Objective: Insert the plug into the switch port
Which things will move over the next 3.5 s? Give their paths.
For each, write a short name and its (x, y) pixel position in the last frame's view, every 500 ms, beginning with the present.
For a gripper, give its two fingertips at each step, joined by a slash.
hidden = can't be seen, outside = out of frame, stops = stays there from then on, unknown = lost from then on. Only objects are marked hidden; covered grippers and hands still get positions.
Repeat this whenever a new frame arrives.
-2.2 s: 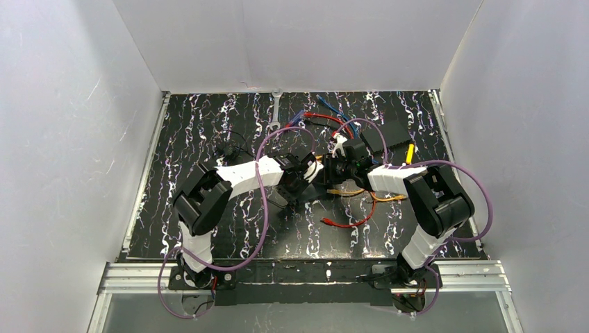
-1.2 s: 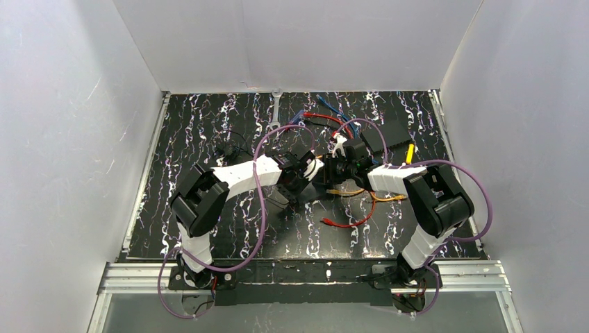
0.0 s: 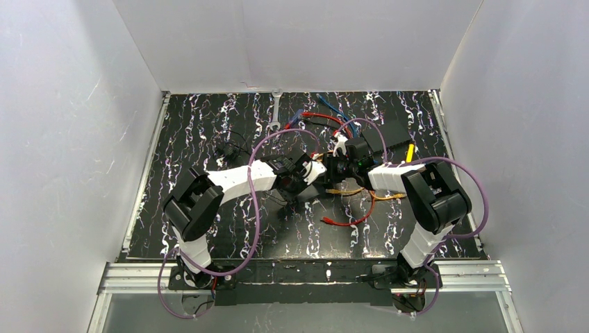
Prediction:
left gripper: (290, 201)/(295, 196) (290, 201)/(295, 196) (290, 201)/(296, 196) (292, 201)/(298, 195) (292, 196)/(301, 180) (263, 192)/(270, 166) (217, 206)/(220, 179) (196, 219)/(201, 192)
right gripper: (327, 186)/(325, 156) (327, 185)/(325, 155) (327, 184)/(325, 155) (326, 184)/(324, 155) (328, 175)/(328, 146) (355, 164)/(362, 137) (388, 172)/(398, 148) (398, 181)/(408, 157)

